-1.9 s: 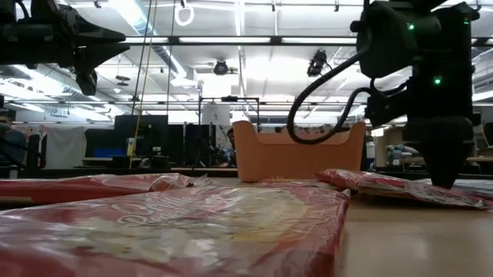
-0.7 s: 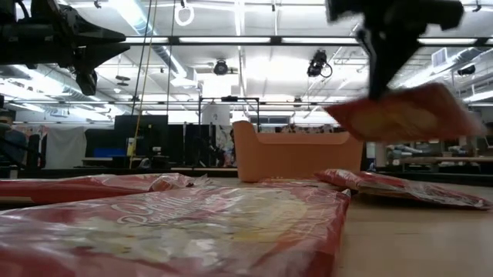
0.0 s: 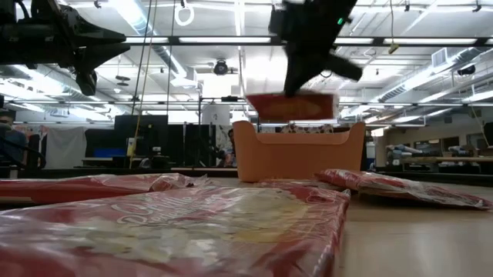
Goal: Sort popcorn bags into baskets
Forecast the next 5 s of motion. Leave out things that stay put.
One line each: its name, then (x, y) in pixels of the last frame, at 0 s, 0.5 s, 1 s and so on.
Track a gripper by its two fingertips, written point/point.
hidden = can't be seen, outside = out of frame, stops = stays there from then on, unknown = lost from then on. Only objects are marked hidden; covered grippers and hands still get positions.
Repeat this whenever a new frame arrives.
red popcorn bag: (179, 234) (179, 234) (179, 234) (179, 234) (179, 234) (187, 221) (202, 199) (208, 191) (208, 191) (207, 190) (202, 188)
red popcorn bag: (151, 183) (151, 183) (151, 183) (151, 183) (151, 183) (145, 183) (134, 183) stops
red popcorn bag: (86, 189) (86, 189) (86, 189) (86, 189) (86, 189) (81, 188) (72, 185) stops
robot's right gripper: (288, 94)/(288, 94) (304, 138)/(301, 135) (277, 99)/(275, 94) (273, 77)/(271, 77) (276, 107)/(267, 111) (292, 156)/(259, 162) (270, 195)/(264, 189) (230, 141)/(230, 137) (205, 120)/(201, 119) (227, 185)/(217, 162) (241, 205)/(235, 193)

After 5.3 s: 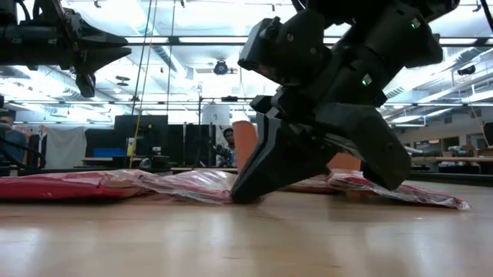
red popcorn bag: (199, 187) (213, 140) (230, 137) (273, 157) (307, 175) (307, 176) (306, 174) (299, 142) (290, 84) (298, 95) (309, 129)
red popcorn bag: (394, 189) (394, 189) (394, 189) (392, 190) (391, 191) (390, 191) (383, 190) stops
red popcorn bag: (307, 185) (316, 184) (325, 184) (338, 184) (345, 183) stops
robot's right gripper: (236, 196)/(235, 195) (224, 96)/(224, 96) (255, 93)/(255, 93) (347, 122)/(346, 121) (368, 136)/(355, 130) (352, 173)/(329, 154) (342, 180)/(338, 176) (326, 117)/(326, 117) (300, 32)/(300, 32) (302, 62)/(302, 61) (317, 110)/(317, 109)

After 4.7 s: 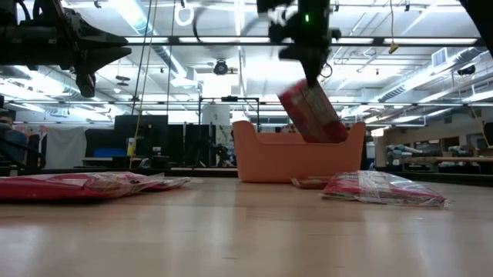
red popcorn bag: (313, 115) (307, 138) hidden hidden hidden hidden hidden hidden hidden hidden hidden
red popcorn bag: (382, 189) (382, 189) (382, 189) (382, 189) (382, 189) (381, 189) (360, 178) (337, 160) (308, 113) (297, 122) (305, 148)
robot's right gripper: (312, 84)/(313, 84) (297, 116)/(299, 116) (275, 113)/(278, 114) (306, 105)/(299, 106) (402, 163)/(371, 156) (382, 177)/(352, 170) (378, 194)/(373, 193) (343, 148)/(343, 148) (304, 86)/(304, 86) (300, 110)/(300, 110) (298, 126)/(299, 125)

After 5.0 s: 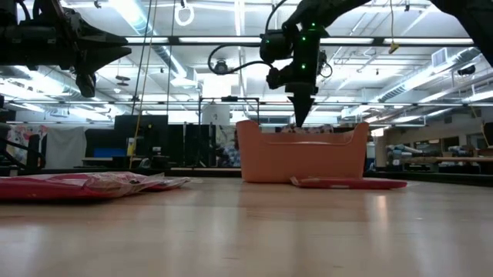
red popcorn bag: (349, 183) (349, 183) (349, 183) (349, 183) (349, 183) (348, 180) (338, 139) (305, 102) (310, 141) stops
robot's right gripper: (298, 126)/(299, 125) (290, 119)/(289, 118) (307, 153)/(304, 149) (333, 172)/(326, 162) (351, 188)/(341, 173) (352, 190)/(350, 188) (342, 145)/(342, 144) (309, 90)/(309, 89) (304, 133)/(304, 133) (310, 123)/(310, 119) (257, 84)/(259, 84)

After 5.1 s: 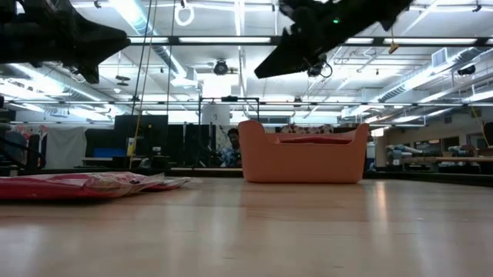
red popcorn bag: (131, 183) (131, 183) (131, 183) (131, 183) (131, 183) (130, 184) (169, 151) (212, 115) (263, 83) (289, 95) (296, 108)
robot's left gripper: (131, 42)/(128, 36) (128, 31)/(123, 23) (130, 97)/(127, 93) (121, 147)/(115, 148) (127, 164)/(106, 176) (119, 178)/(104, 190) (111, 180)/(110, 181) (177, 107)/(177, 107) (256, 62)/(256, 62) (297, 78)/(297, 78) (290, 97)/(290, 97)
robot's right gripper: (255, 79)/(257, 80) (268, 53)/(269, 57) (268, 50)/(272, 52) (266, 64)/(270, 65) (264, 64)/(268, 65) (264, 64)/(268, 65) (263, 63)/(267, 64) (263, 52)/(266, 56) (298, 27)/(303, 28) (311, 25)/(316, 25) (324, 29)/(331, 28)

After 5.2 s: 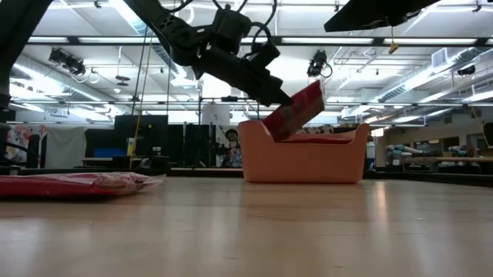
red popcorn bag: (293, 112) (299, 137) stops
red popcorn bag: (71, 185) (71, 185) (71, 185) (71, 185) (71, 185) (70, 184) (68, 182) (114, 141) (199, 95) (258, 86) (281, 120)
robot's left gripper: (292, 101)/(292, 101) (295, 88)/(298, 89) (168, 122)/(153, 110) (92, 134)/(62, 131) (62, 155)/(17, 164) (53, 179)/(9, 198) (40, 187)/(39, 187) (111, 124)/(111, 124) (198, 71)/(198, 71) (260, 69)/(260, 69) (276, 112)/(276, 112)
robot's right gripper: (326, 30)/(333, 29) (326, 29)/(333, 29) (323, 33)/(330, 31) (296, 53)/(302, 51) (278, 61)/(283, 60) (277, 61)/(282, 60) (276, 61)/(281, 59) (274, 64)/(279, 63) (288, 92)/(291, 95) (324, 96)/(325, 102) (333, 83)/(333, 90)

